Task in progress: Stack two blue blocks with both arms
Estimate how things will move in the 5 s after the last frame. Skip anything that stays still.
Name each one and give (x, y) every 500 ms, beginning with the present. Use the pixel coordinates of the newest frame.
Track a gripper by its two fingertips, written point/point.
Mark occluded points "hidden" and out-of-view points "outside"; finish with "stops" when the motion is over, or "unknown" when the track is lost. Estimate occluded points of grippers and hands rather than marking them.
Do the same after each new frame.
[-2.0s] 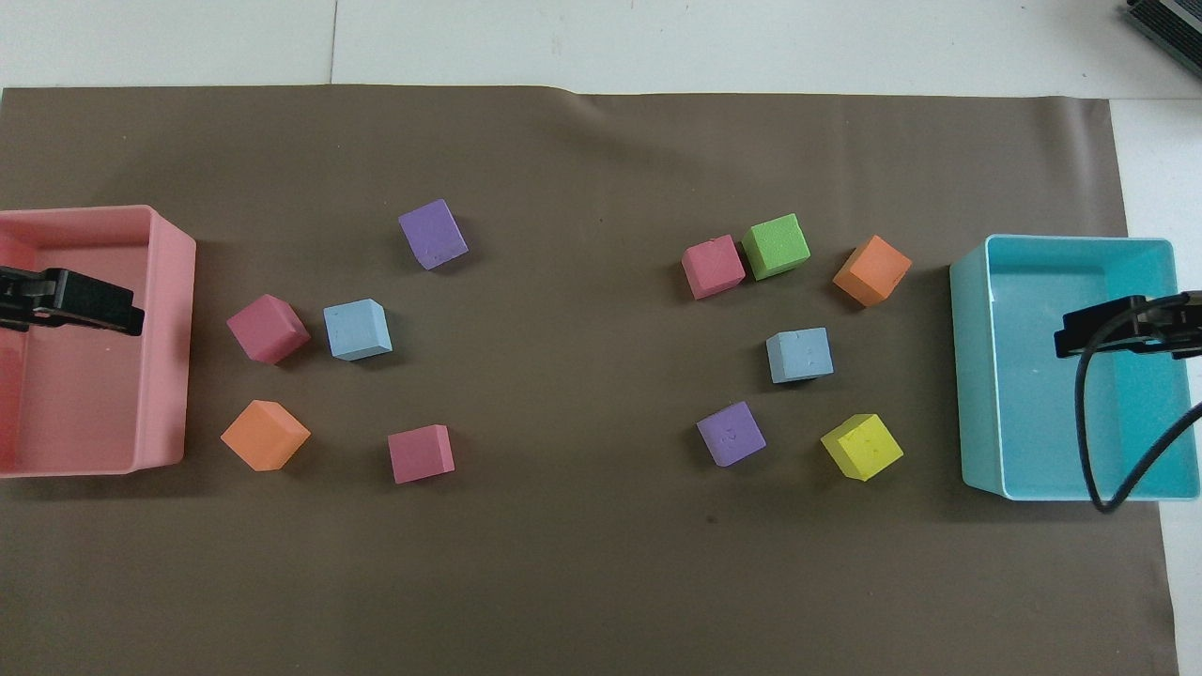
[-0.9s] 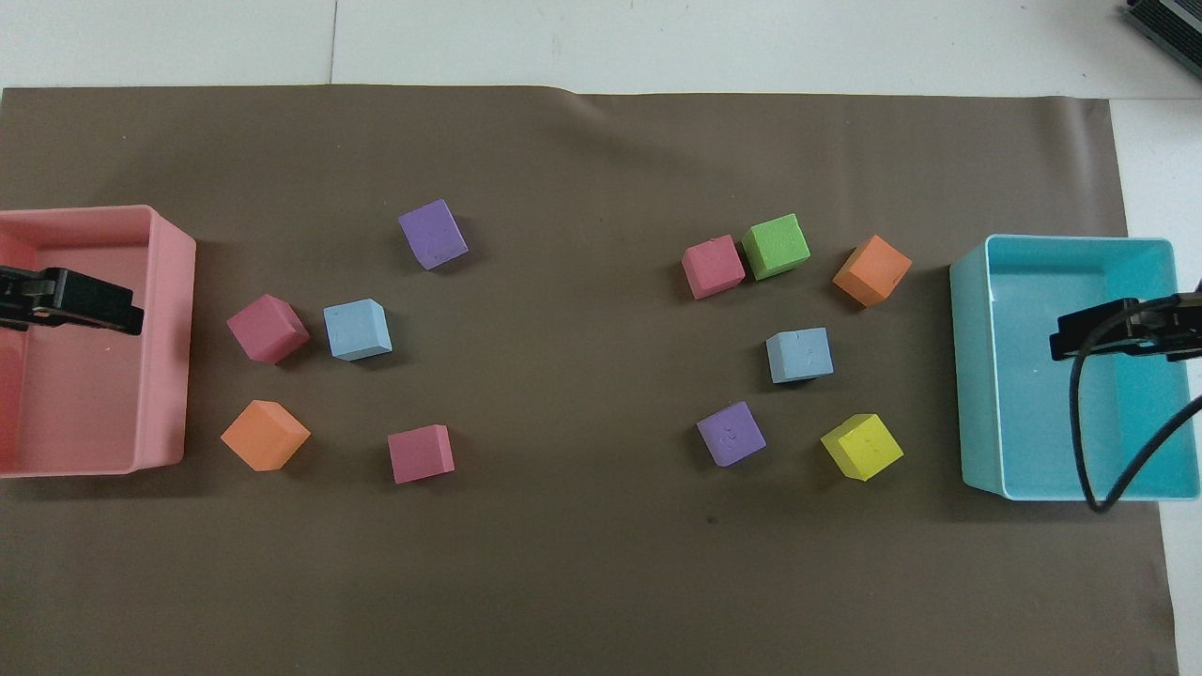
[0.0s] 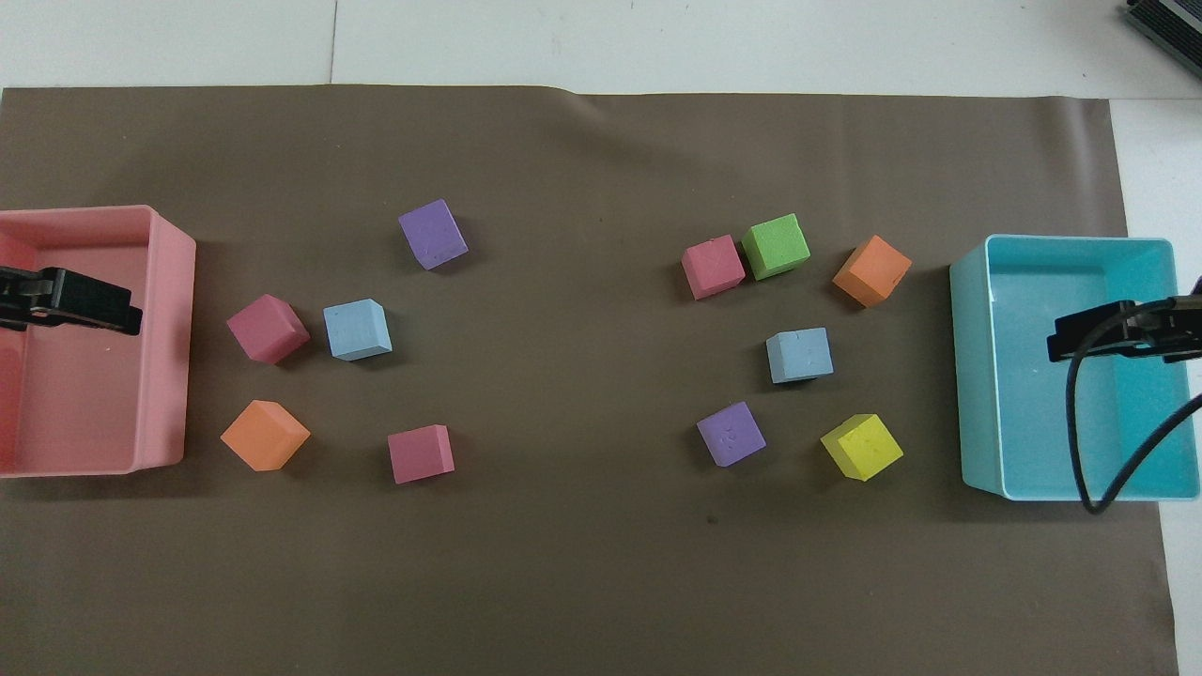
robot's right gripper: (1165, 347)/(1058, 346) (1162, 338)/(1055, 337) (1147, 339)/(1043, 338) (1128, 332)/(1026, 333) (1013, 306)/(923, 309) (885, 325)/(810, 327) (855, 343)/(788, 340) (847, 345)/(783, 342) (838, 352)/(775, 352) (837, 362)/(775, 364) (823, 366)/(782, 367)

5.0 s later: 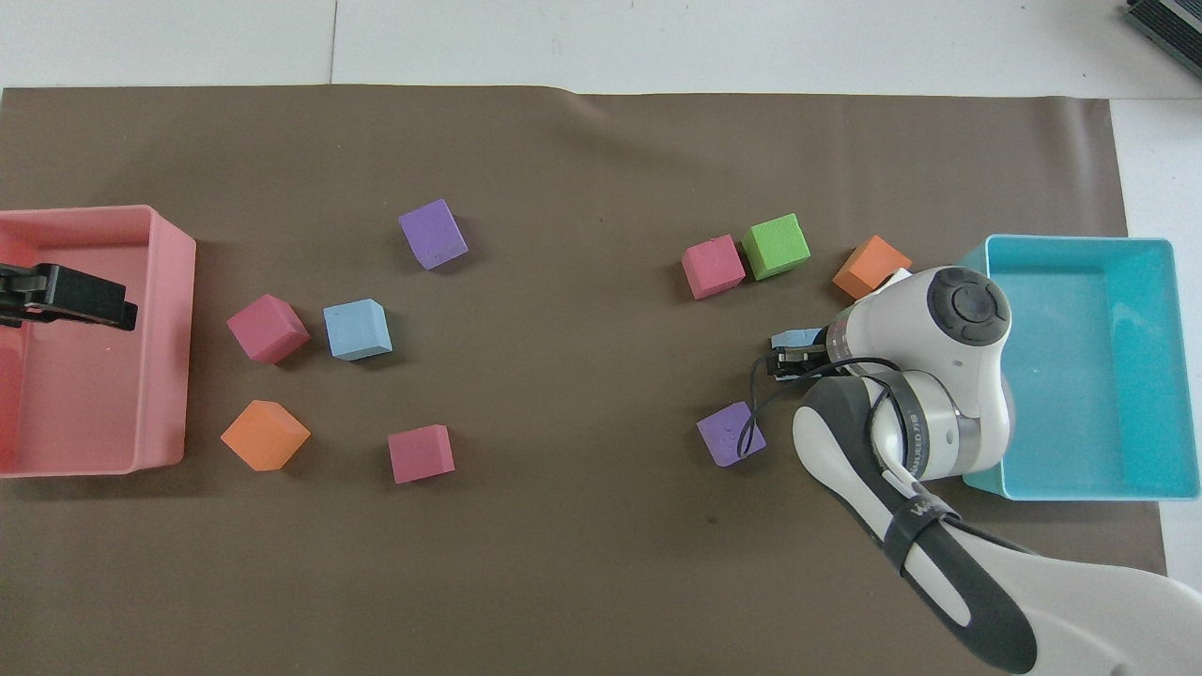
light blue block: (800, 355) (804, 340) (826, 326) (793, 311) (739, 300) hidden hidden hidden hidden (582, 346) (582, 346)
robot's left gripper: (121, 315)/(13, 314) (121, 312)/(13, 311) (121, 312)/(13, 311) (123, 313)/(15, 311) (123, 312)/(16, 311) (124, 308)/(17, 305) (128, 301)/(21, 298) (130, 293)/(25, 290) (138, 279)/(33, 276) (166, 269)/(66, 265) (258, 267)/(168, 265)
robot's right gripper: (823, 366)/(782, 367) (830, 351)/(790, 353) (866, 341)/(823, 348) (797, 320)/(753, 323) (703, 316)/(659, 317) (637, 329)/(596, 329) (607, 343)/(566, 341) (604, 355)/(564, 354) (606, 359)/(566, 357) (622, 352)/(558, 348) (622, 334)/(554, 323)

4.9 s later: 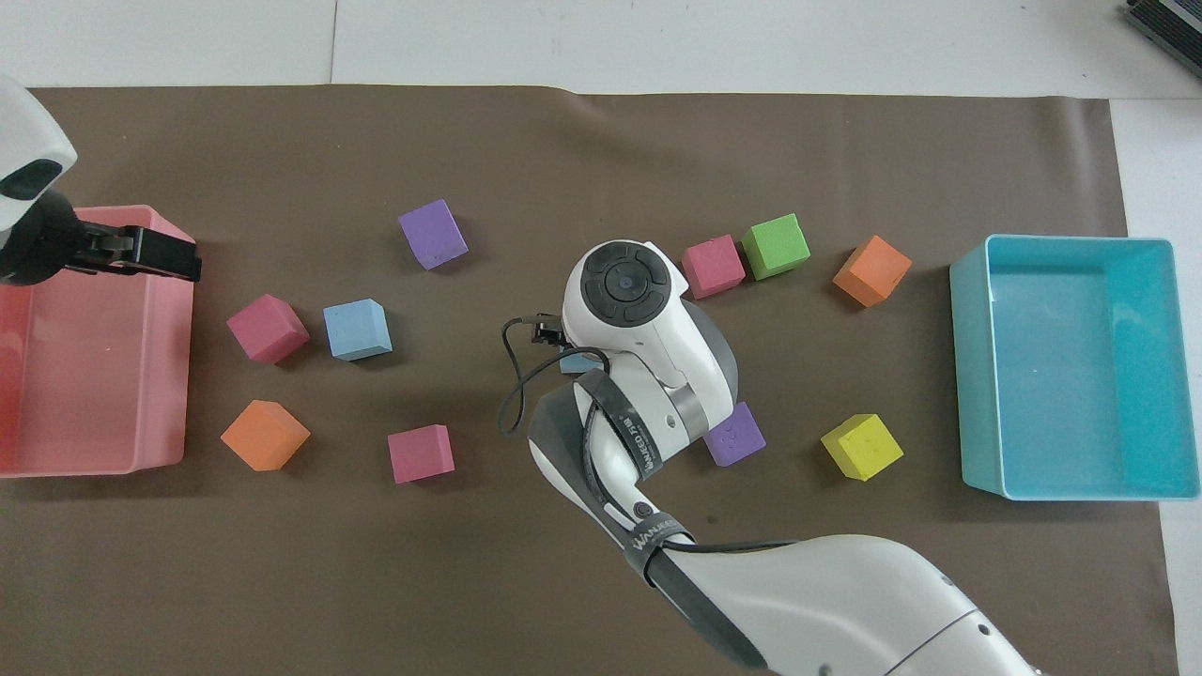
light blue block: (357, 329) (357, 329) (357, 329) (357, 329) (359, 330) (361, 330) (363, 328) (358, 318) (384, 300) (460, 297) (547, 323)
robot's left gripper: (217, 267)/(123, 263) (333, 280)/(255, 283) (377, 289)/(307, 298) (387, 311)/(321, 321) (383, 324)/(335, 333) (379, 327)/(340, 334) (382, 325)/(342, 331) (370, 310)/(328, 315) (397, 294)/(352, 297) (498, 302)/(453, 298) (567, 329)/(522, 326)
robot's right gripper: (626, 336)/(559, 328) (632, 318)/(564, 302) (660, 280)/(596, 263) (661, 267)/(643, 263) (657, 295)/(657, 295) (635, 318)/(634, 318) (633, 325)/(633, 325) stops

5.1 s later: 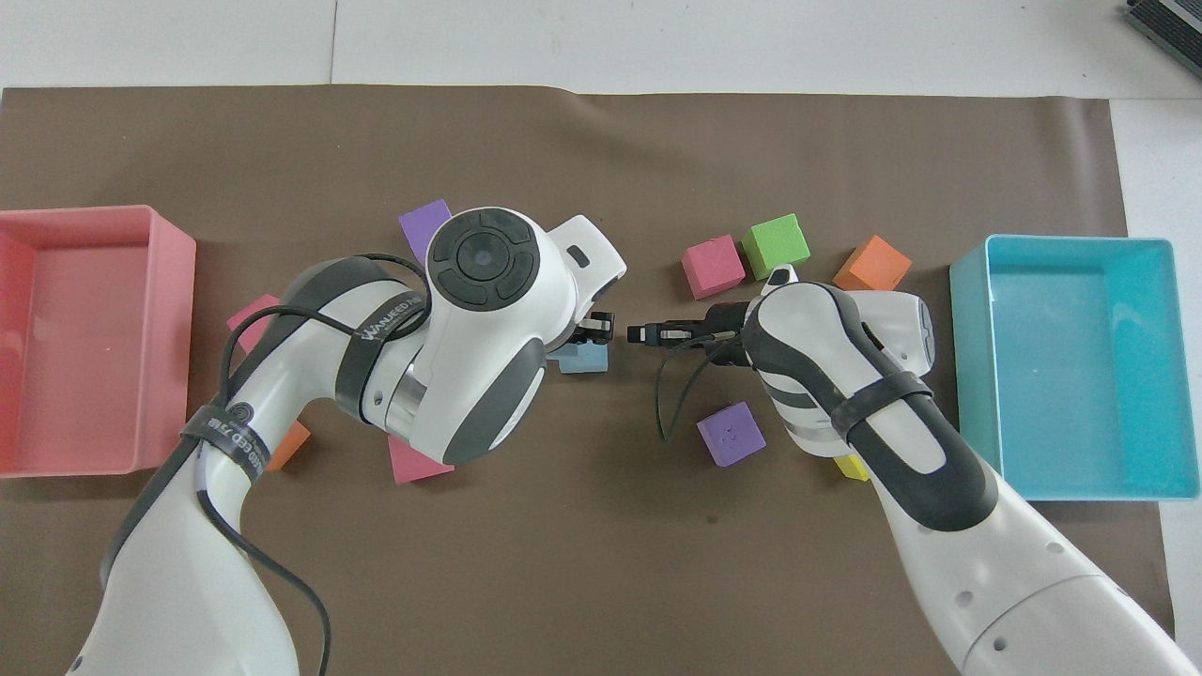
light blue block: (560, 327) (577, 334) stops
robot's left gripper: (575, 331)/(531, 327) (596, 340)/(553, 337) (596, 339)/(554, 338) (599, 338)/(557, 336) (601, 340)/(559, 339) (602, 341)/(558, 339) (614, 342)/(545, 340) (617, 338)/(547, 335) (609, 324)/(533, 322) (519, 320)/(438, 316) (353, 312)/(263, 305)
robot's right gripper: (633, 333)/(633, 333) (633, 333)/(633, 333) (633, 333)/(633, 333) (633, 333)/(633, 333) (633, 333)/(633, 333) (633, 333)/(633, 333) (633, 333)/(633, 333) (634, 333)/(633, 333) (638, 326)/(638, 326) (670, 312)/(667, 312) (756, 295)/(713, 300)

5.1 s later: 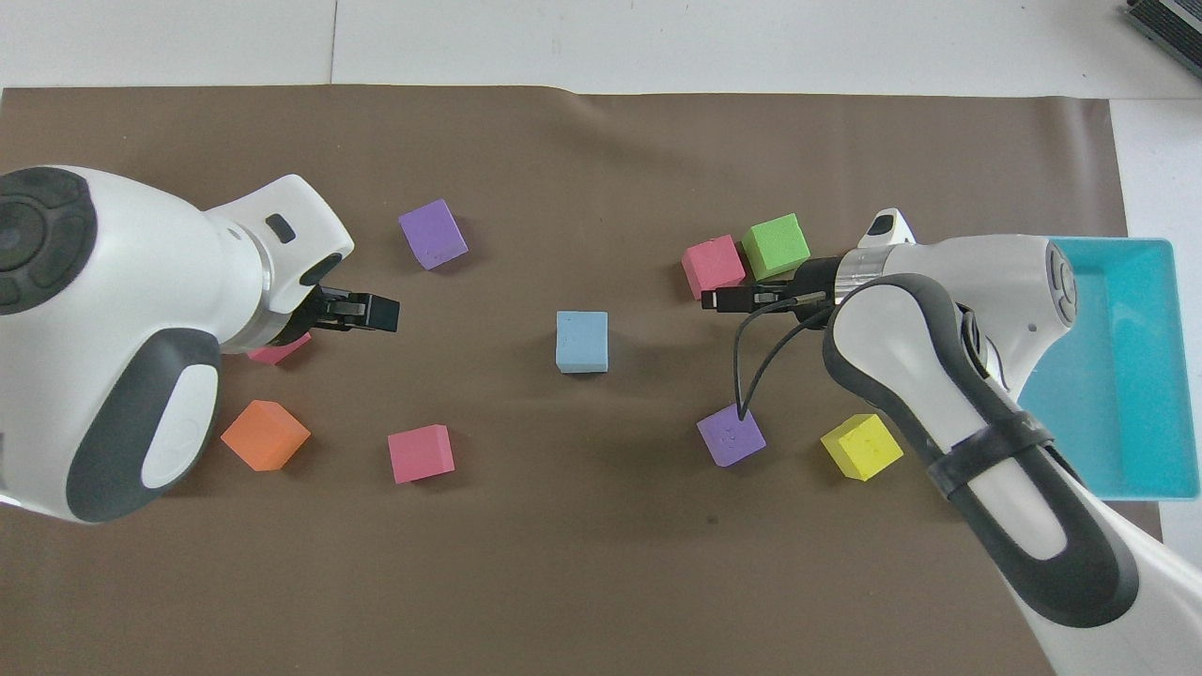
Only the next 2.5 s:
robot's left gripper: (325, 307)/(231, 299) (243, 292)/(144, 289) (243, 298)/(144, 295) (225, 284)/(123, 282) (215, 304)/(110, 301) (213, 317)/(108, 313)
robot's right gripper: (778, 297)/(724, 304) (828, 293)/(765, 303) (907, 286)/(838, 301) (972, 288)/(895, 302) (1070, 331)/(978, 325) (1166, 340)/(1058, 335)

